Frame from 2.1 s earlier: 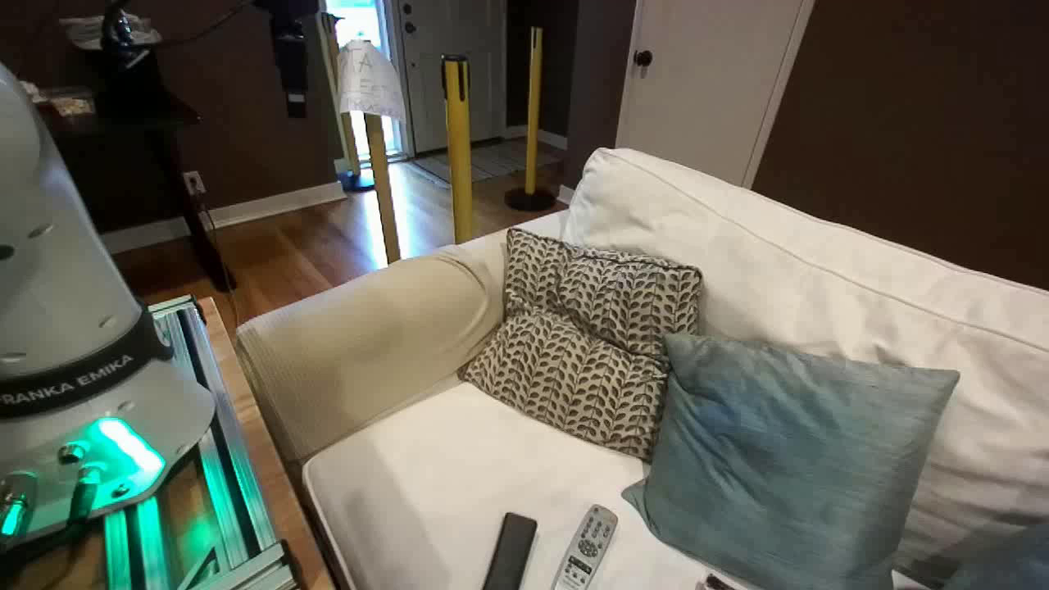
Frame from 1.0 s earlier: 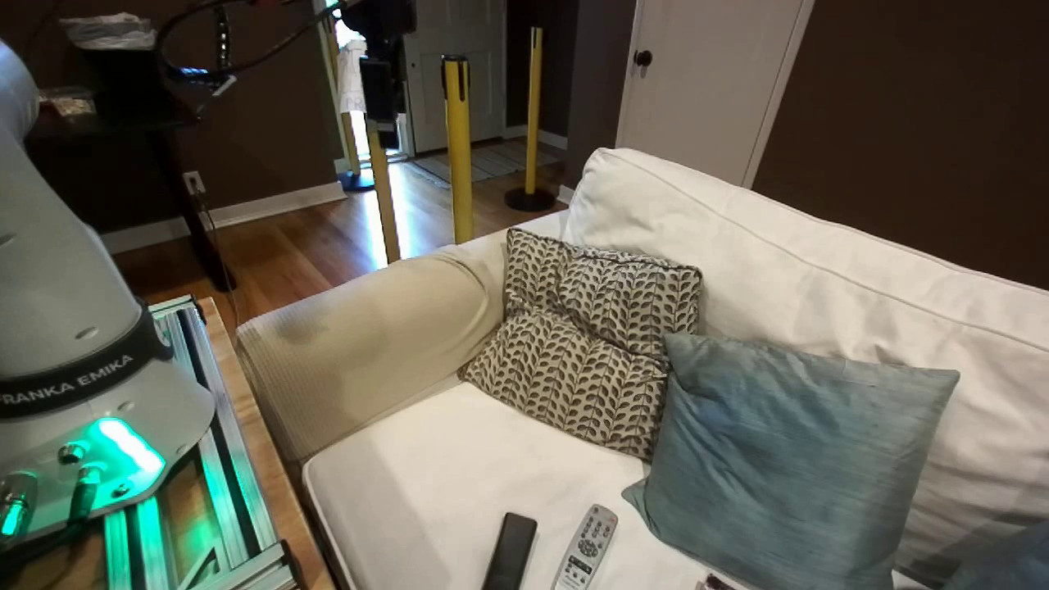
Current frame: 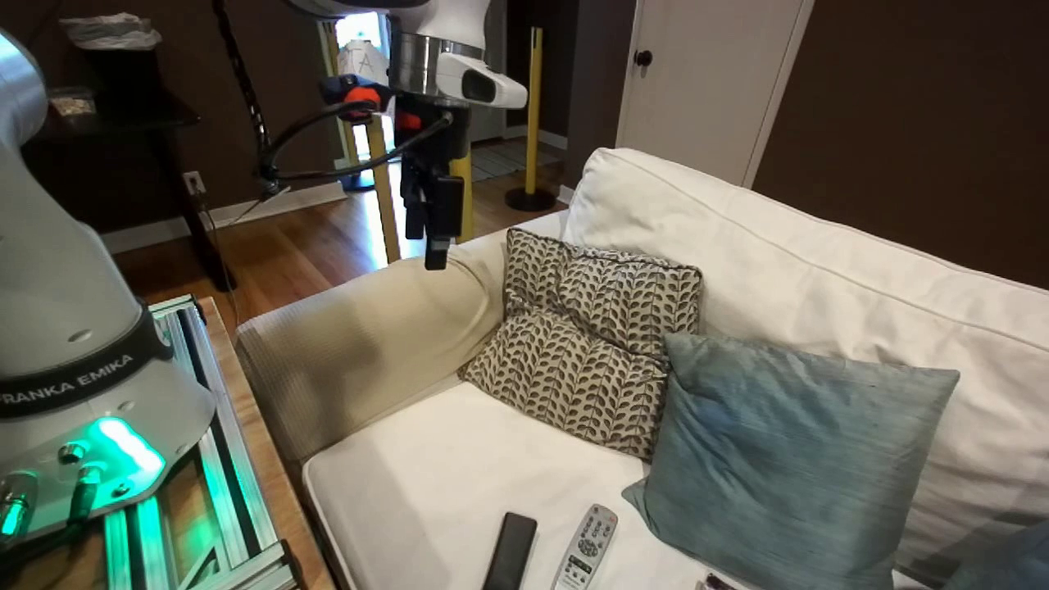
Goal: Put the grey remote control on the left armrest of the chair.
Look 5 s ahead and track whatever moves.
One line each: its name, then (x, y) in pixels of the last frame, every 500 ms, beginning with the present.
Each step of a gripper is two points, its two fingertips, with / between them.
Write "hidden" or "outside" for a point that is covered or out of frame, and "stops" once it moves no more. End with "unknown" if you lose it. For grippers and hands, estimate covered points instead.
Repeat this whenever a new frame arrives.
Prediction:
gripper: (437, 268)/(415, 241) (439, 263)/(418, 237) (471, 278)/(443, 254) (566, 358)/(524, 328) (579, 430)/(539, 390) (586, 433)/(544, 394) (618, 476)/(562, 447) (592, 519)/(540, 488) (601, 557)/(549, 524) (605, 575)/(552, 541) (607, 573)/(555, 539)

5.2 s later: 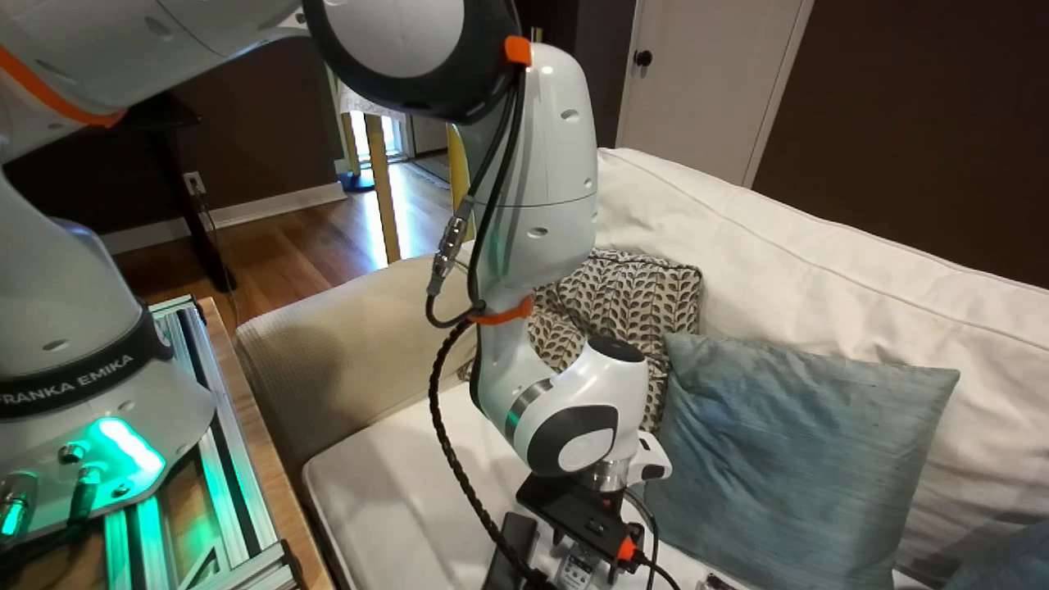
grey remote control: (585, 551) (585, 551) (575, 540) (552, 492) (533, 410) (506, 363) (477, 327) (470, 313) (462, 298) (449, 283) (433, 274)
gripper: (611, 575)/(559, 541) (601, 570)/(572, 550) (599, 556)/(571, 538) (575, 490)/(547, 478) (552, 417)/(524, 413) (526, 356)/(499, 358) (490, 330)/(464, 338) (482, 321)/(457, 330) (480, 311)/(457, 322) (458, 276)/(439, 290) (442, 272)/(423, 285)

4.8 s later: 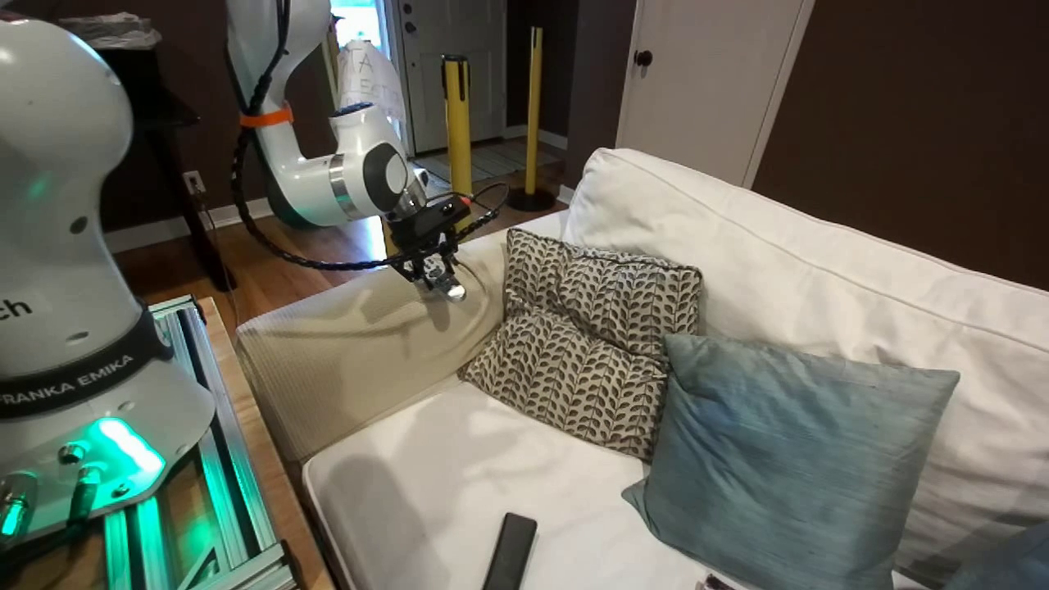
grey remote control: (438, 274) (425, 275) (420, 276) stops
gripper: (448, 272)/(429, 285) (434, 273)/(415, 285) (428, 273)/(409, 284) (428, 273)/(409, 283) (427, 270)/(408, 280) (425, 267)/(407, 277) (428, 259)/(397, 277) (437, 252)/(407, 273) (444, 228)/(414, 250) (446, 208)/(410, 229) (439, 187)/(400, 208)

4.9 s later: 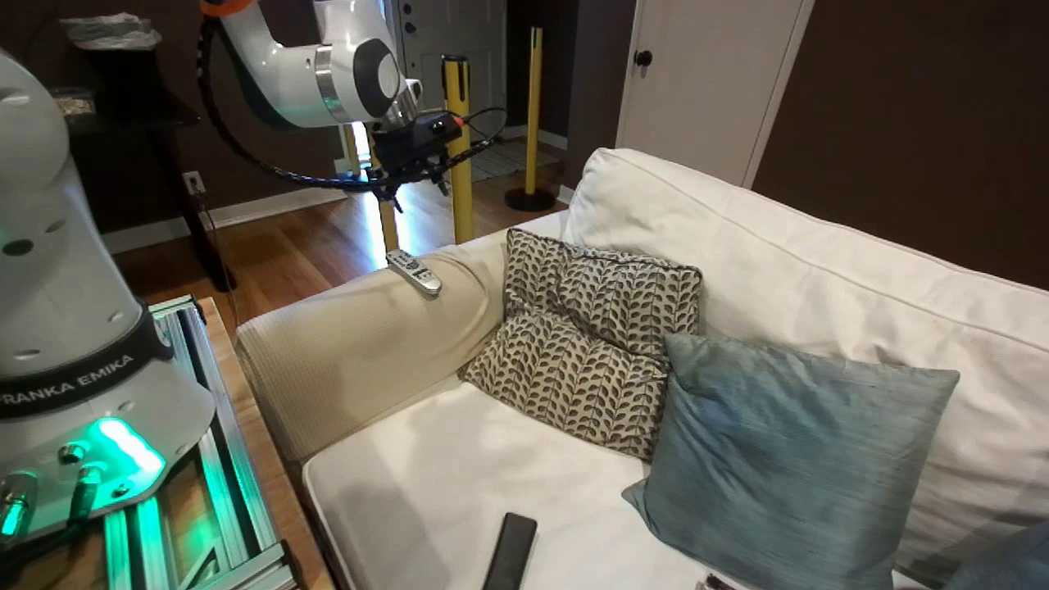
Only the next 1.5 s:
gripper: (441, 189)/(402, 210) (423, 187)/(380, 202) stops

